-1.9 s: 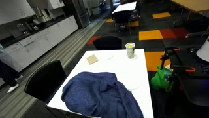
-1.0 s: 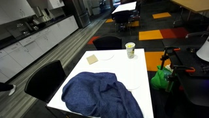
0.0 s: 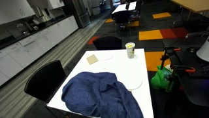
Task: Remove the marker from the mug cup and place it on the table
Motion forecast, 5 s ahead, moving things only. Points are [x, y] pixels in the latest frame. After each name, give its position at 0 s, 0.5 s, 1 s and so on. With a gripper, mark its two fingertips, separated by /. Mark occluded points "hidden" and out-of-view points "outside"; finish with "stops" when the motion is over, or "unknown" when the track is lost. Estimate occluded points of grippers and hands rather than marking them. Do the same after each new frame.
gripper: [137, 9]/[127, 9] [142, 18]/[131, 20] [143, 26]/[132, 27] [142, 31]/[132, 31] [142, 32]/[132, 33] [139, 32]/[129, 32] [136, 37]/[129, 37] [136, 39]/[130, 39] [135, 40]/[130, 40] [134, 41]/[129, 42] [132, 43]/[129, 43]

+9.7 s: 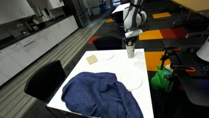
yellow marker: [131, 50] [131, 48] [131, 45] [131, 42] [129, 36] [125, 30] [123, 30] [124, 34] [126, 38] [124, 41] [123, 45]
gripper: [132, 46]/[128, 47] [130, 47]/[129, 47] [131, 45]/[130, 45] [132, 39]/[130, 39] [130, 32]/[128, 32] [126, 24]/[124, 24] [123, 25]/[121, 26] [125, 29]/[122, 30] [126, 33]/[124, 33] [124, 34]/[122, 35] [121, 38]/[119, 38]

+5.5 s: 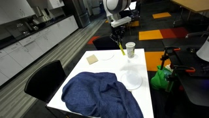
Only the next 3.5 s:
yellow marker: [121, 48] [126, 56] [127, 62] [126, 64] [127, 65] [128, 64] [129, 63] [129, 62]
gripper: [121, 44]/[119, 45] [124, 52]/[122, 53] [125, 57]/[124, 58] [125, 59]/[123, 61] [124, 57]/[118, 62] [120, 48]/[112, 53] [120, 36]/[112, 40] [121, 34]/[112, 39]

